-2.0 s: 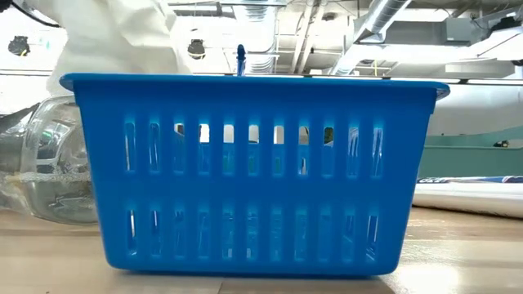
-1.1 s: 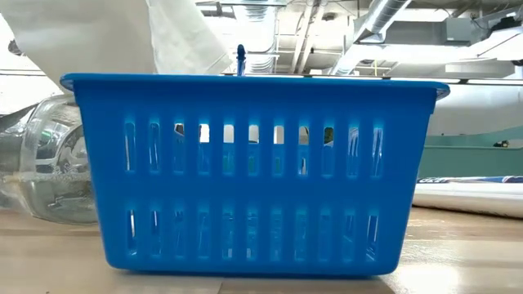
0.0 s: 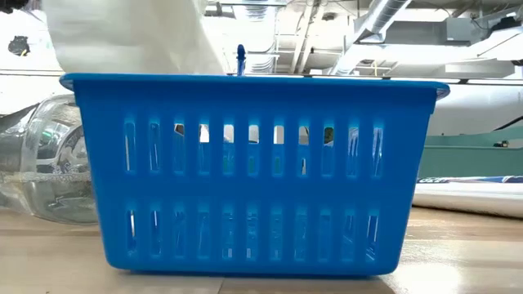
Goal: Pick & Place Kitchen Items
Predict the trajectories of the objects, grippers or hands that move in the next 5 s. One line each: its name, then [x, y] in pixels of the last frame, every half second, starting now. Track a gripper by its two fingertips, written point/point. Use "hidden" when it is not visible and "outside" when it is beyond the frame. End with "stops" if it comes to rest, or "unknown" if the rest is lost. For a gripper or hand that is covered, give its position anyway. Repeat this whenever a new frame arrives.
white paper towel: [131, 29] [176, 26] [221, 23] [259, 18] [262, 7] [249, 4] [249, 4] [253, 5] [257, 7] [264, 28] [270, 49]

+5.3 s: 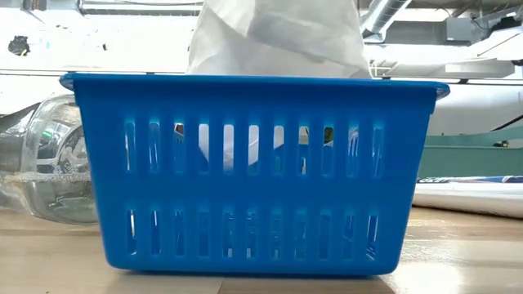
white paper towel: [274, 61] [276, 63] [279, 64] [284, 65] [294, 62] [314, 53] [370, 40] [409, 35] [419, 36] [443, 39] [453, 48]

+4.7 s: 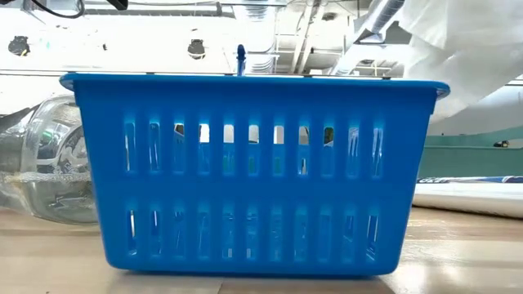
white paper towel: [458, 41] [449, 53] [431, 64] [424, 81] [432, 105] [450, 129] [454, 141] [456, 149] stops
right gripper: outside outside outside [397, 46]/[401, 48] [404, 78]/[408, 80] [412, 114]/[417, 116] [419, 144]/[424, 146] [419, 169]/[425, 172] [410, 166]/[417, 169] [409, 165]/[417, 168] [392, 155]/[410, 158]

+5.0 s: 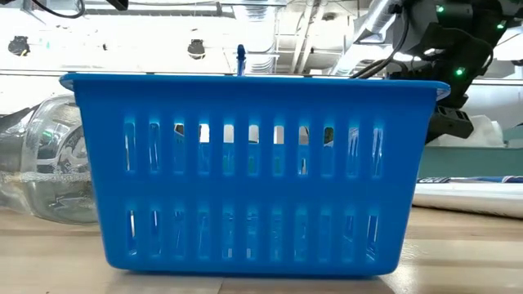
left gripper: [119, 11]/[126, 10] [119, 11]/[126, 10] [119, 11]/[126, 10] [119, 11]/[126, 10] [119, 11]/[126, 10] outside outside outside [2, 16]/[45, 29] outside outside
right gripper: [392, 155]/[410, 158] [396, 117]/[408, 120] [400, 78]/[407, 81] [402, 62]/[407, 67] [402, 54]/[407, 61] [400, 54]/[405, 61] [398, 53]/[404, 60] [398, 51]/[408, 55] [398, 48]/[411, 51] [393, 45]/[399, 48] [392, 44]/[398, 47]

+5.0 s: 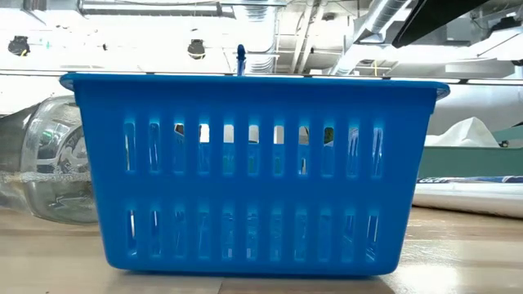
right gripper: [392, 44]/[398, 47] [392, 44]/[398, 47] [392, 44]/[398, 47] [392, 44]/[398, 47] [392, 44]/[398, 47] [392, 44]/[398, 47] [392, 44]/[398, 47] [393, 44]/[399, 47] [381, 35]/[386, 38] outside outside

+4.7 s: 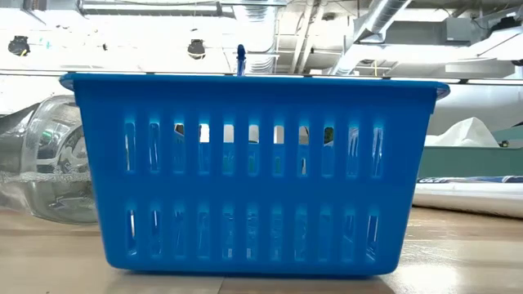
yellow rubber glove: hidden hidden [271, 18] [300, 27] [311, 22] [311, 14] [318, 8] [327, 3] [336, 2] [349, 2] [356, 2]

